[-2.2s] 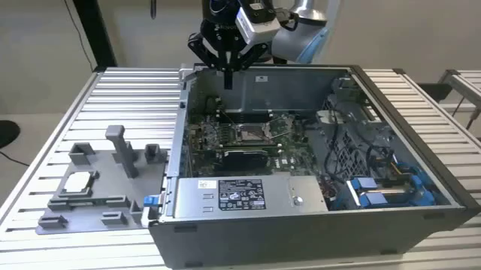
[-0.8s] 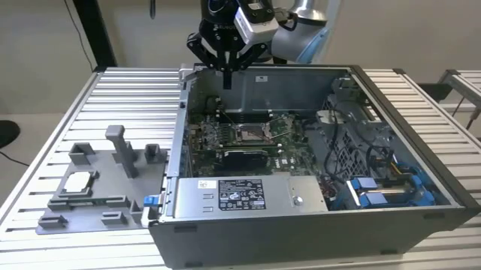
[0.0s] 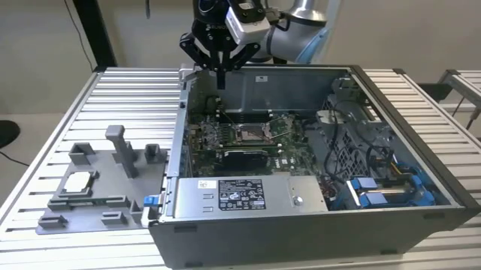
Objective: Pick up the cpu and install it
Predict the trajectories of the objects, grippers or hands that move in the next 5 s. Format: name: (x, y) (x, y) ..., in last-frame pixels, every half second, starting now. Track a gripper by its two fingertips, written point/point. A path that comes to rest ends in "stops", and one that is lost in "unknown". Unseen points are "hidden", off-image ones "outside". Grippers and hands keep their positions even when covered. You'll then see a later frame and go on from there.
gripper: (222, 87)/(222, 87) (220, 87)/(220, 87) (217, 87)/(217, 87) (215, 87)/(215, 87) (209, 87)/(209, 87) (199, 88)/(199, 88) (191, 88)/(191, 88) (183, 90)/(183, 90) (177, 95)/(177, 95) (171, 100)/(171, 100) (165, 105)/(165, 105)

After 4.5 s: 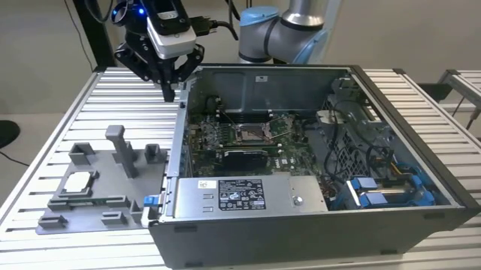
gripper: (171, 100)/(171, 100) (165, 105)/(165, 105) (158, 111)/(158, 111) (148, 115)/(148, 115) (137, 116)/(137, 116) (127, 116)/(127, 116) (117, 115)/(117, 115) (108, 115)/(108, 115) (99, 114)/(99, 114) (91, 114)/(91, 114) (84, 114)/(84, 114)

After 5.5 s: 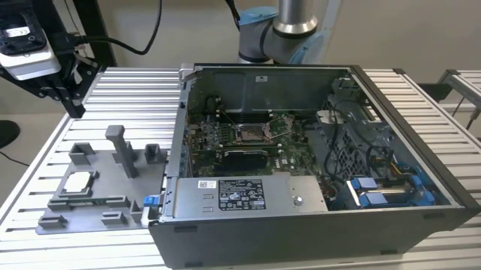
gripper: (80, 114)/(80, 114) (77, 115)/(77, 115) (73, 115)/(73, 115) (69, 114)/(69, 114) (65, 113)/(65, 113) (61, 112)/(61, 112) (56, 110)/(56, 110) (51, 108)/(51, 108) (46, 107)/(46, 107) (40, 106)/(40, 106) (36, 105)/(36, 105)

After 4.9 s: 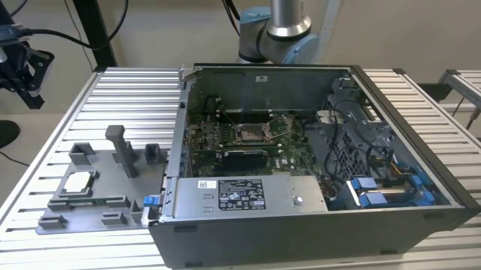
gripper: (37, 105)/(37, 105) (36, 105)/(36, 105) (37, 105)/(37, 105) (39, 105)/(39, 105) (39, 105)/(39, 105) (39, 105)/(39, 105) (49, 102)/(26, 103) (63, 98)/(6, 99) stops

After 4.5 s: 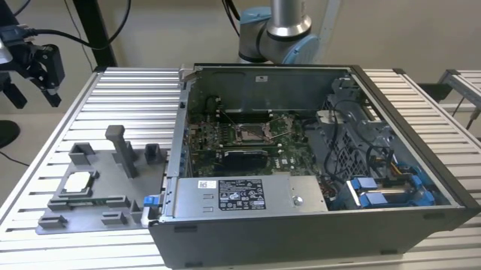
gripper: (64, 98)/(6, 100) (65, 100)/(7, 101) (66, 103)/(10, 105) (68, 106)/(12, 108) (69, 108)/(14, 110) (71, 111)/(16, 113) (72, 114)/(18, 116) (73, 116)/(19, 119) (74, 118)/(21, 121) stops

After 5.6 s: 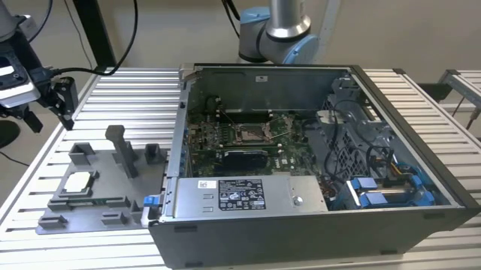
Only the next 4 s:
gripper: (77, 123)/(25, 127) (79, 126)/(27, 130) (80, 129)/(29, 133) (82, 132)/(32, 136) (83, 135)/(33, 138) (84, 137)/(35, 141) (85, 141)/(35, 145) (85, 144)/(37, 148) (86, 146)/(38, 149)

